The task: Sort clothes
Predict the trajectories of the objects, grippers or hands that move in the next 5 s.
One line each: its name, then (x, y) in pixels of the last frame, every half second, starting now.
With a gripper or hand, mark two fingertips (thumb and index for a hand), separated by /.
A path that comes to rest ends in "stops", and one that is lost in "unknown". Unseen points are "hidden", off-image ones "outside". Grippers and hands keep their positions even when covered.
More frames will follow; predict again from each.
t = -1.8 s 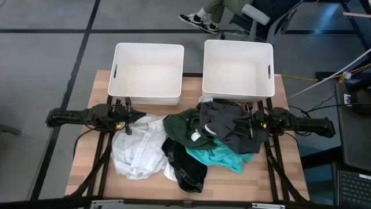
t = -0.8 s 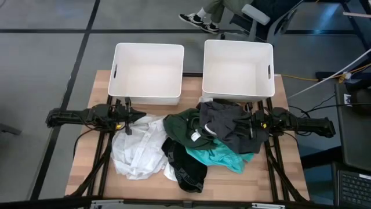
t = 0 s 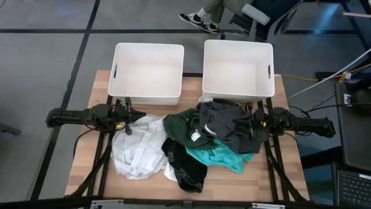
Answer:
robot's left gripper: (146, 114)/(146, 114) (146, 114)/(146, 114) (145, 110)/(145, 110) (143, 108)/(143, 108) stops
robot's right gripper: (232, 121)/(232, 121) (238, 110)/(238, 110) (240, 100)/(240, 100) (231, 99)/(231, 99) (218, 101)/(218, 99) (225, 117)/(228, 104) (223, 133)/(227, 119) (224, 131)/(229, 117) (221, 132)/(225, 119) (223, 126)/(225, 121) (225, 123)/(225, 122)

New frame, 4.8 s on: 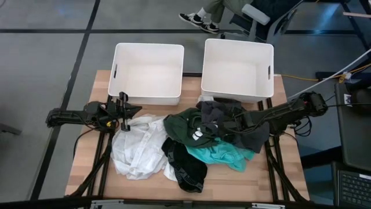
dark grey garment: (235, 124) (234, 121) (232, 114) (227, 103) (219, 88) (231, 66) (241, 51) (241, 63) (237, 69) (234, 75) (233, 77)
robot's right gripper: (224, 124)/(224, 122) (226, 117)/(227, 116) (224, 103)/(225, 101) (221, 89)/(222, 87) (223, 72)/(225, 70) (243, 39)/(246, 37) (247, 33)/(249, 31) (244, 40)/(245, 38) (239, 47)/(241, 46) (229, 62)/(231, 61) (229, 69)/(230, 67)

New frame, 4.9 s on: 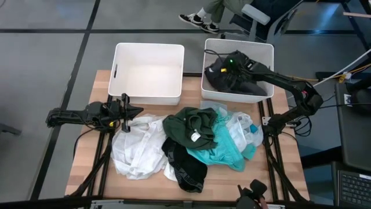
hand on the right: (255, 208)/(261, 199) (257, 208)/(264, 197) (263, 208)/(270, 197) outside outside outside outside outside outside outside outside
robot's right gripper: (229, 69)/(230, 67) (226, 71)/(230, 66) (230, 62)/(236, 55) (227, 60)/(233, 52) (212, 80)/(217, 71) (206, 108)/(207, 97) (203, 127)/(203, 117) (204, 137)/(203, 128) (204, 140)/(203, 130) (203, 134)/(203, 128) (202, 128)/(202, 126)

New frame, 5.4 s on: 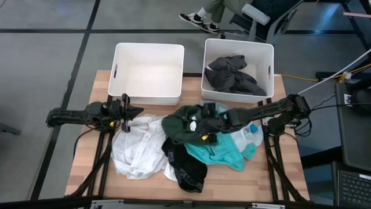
dark green shirt: (189, 124) (195, 118) (200, 111) (209, 101) (230, 80) (244, 64) (247, 56) (249, 49) (246, 48) (240, 52) (234, 60)
robot's right gripper: (200, 120)/(200, 120) (206, 105)/(206, 104) (212, 85)/(213, 84) (224, 62)/(224, 61) (242, 34)/(243, 33) outside outside outside outside outside (256, 14)/(257, 13)

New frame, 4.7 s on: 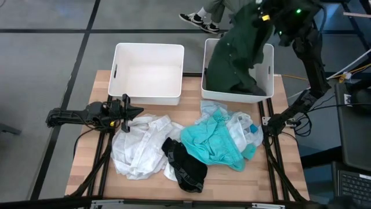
dark green shirt: (237, 53) (232, 65) (230, 72) (231, 74) (229, 76) (229, 77) (229, 77) (229, 78) (229, 77) stops
robot's right gripper: outside (252, 25)/(253, 24) (238, 45)/(239, 44) (234, 59)/(235, 59) (227, 71)/(228, 70) (226, 76)/(226, 75) (226, 73)/(227, 73) (226, 70)/(231, 66) (233, 67)/(239, 62) (228, 53)/(234, 49) (227, 54)/(232, 49)

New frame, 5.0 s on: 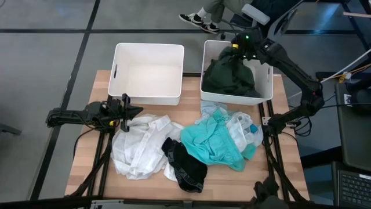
robot's right gripper: (227, 54)/(232, 49) (235, 64)/(240, 59) (231, 59)/(238, 52) (225, 76)/(229, 66) (210, 114)/(210, 102) (204, 132)/(203, 119) (204, 142)/(202, 130) (205, 149)/(202, 138) (205, 140)/(203, 135) (203, 138)/(202, 137) (200, 128)/(200, 127)

